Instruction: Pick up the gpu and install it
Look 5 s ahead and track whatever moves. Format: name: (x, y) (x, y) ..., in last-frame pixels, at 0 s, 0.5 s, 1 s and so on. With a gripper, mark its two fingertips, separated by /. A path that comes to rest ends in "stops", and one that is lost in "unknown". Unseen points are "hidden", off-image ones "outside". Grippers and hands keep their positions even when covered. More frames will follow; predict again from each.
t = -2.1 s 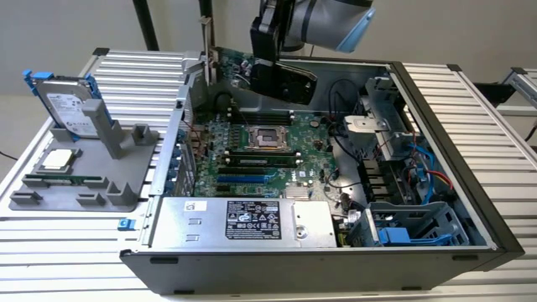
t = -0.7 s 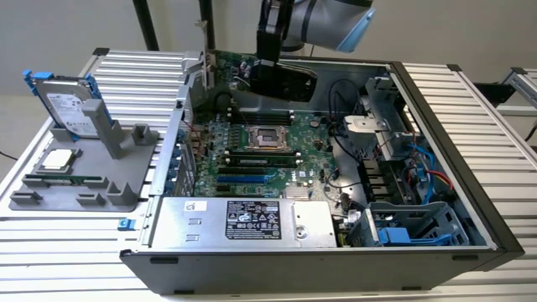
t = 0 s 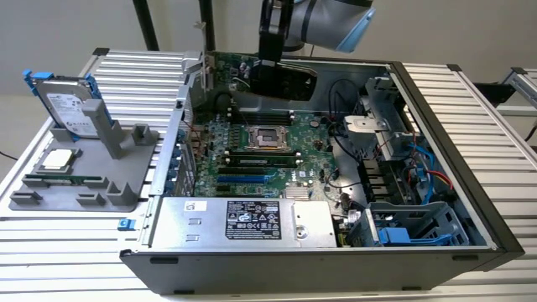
graphics card: (258, 75) (258, 75) (259, 76) (259, 76) (259, 76) (260, 78) (261, 80) (262, 83) (263, 85) stops
gripper: (267, 74)/(267, 74) (267, 74)/(267, 74) (267, 74)/(267, 74) (267, 74)/(267, 74) (267, 74)/(267, 74) (268, 75)/(268, 75) (270, 78)/(270, 78) (270, 80)/(270, 80) (271, 83)/(271, 83) stops

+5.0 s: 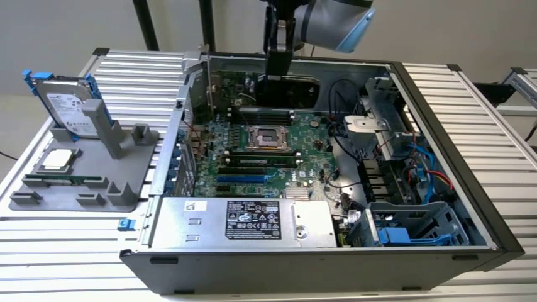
graphics card: (263, 89) (263, 90) (263, 91) (263, 92) (263, 94) (263, 95) (263, 97) stops
gripper: (271, 87)/(271, 87) (272, 87)/(272, 87) (272, 88)/(272, 88) (271, 90)/(271, 90) (271, 91)/(271, 91) (271, 93)/(271, 93) (271, 94)/(271, 94) (271, 95)/(271, 95) stops

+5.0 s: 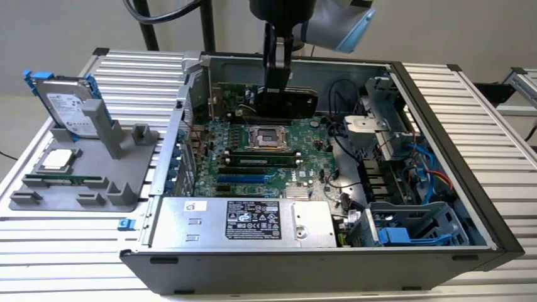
graphics card: (263, 101) (263, 101) (263, 102) (263, 104) (263, 105) (263, 106) (263, 107) (263, 109) stops
gripper: (271, 98)/(271, 98) (270, 99)/(270, 99) (270, 100)/(270, 100) (270, 102)/(270, 102) (270, 103)/(270, 103) (270, 104)/(270, 104) (270, 105)/(270, 105) (270, 106)/(270, 106) stops

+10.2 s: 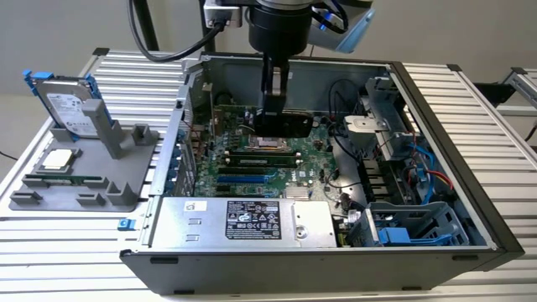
graphics card: (263, 121) (262, 121) (262, 122) (262, 124) (262, 126) (262, 128) (261, 129) (261, 131) (261, 133) stops
gripper: (268, 119)/(268, 119) (268, 120)/(268, 120) (268, 121)/(268, 121) (268, 123)/(268, 123) (268, 124)/(268, 124) (268, 126)/(268, 126) (268, 128)/(268, 128) (268, 130)/(268, 130) (268, 132)/(268, 132) stops

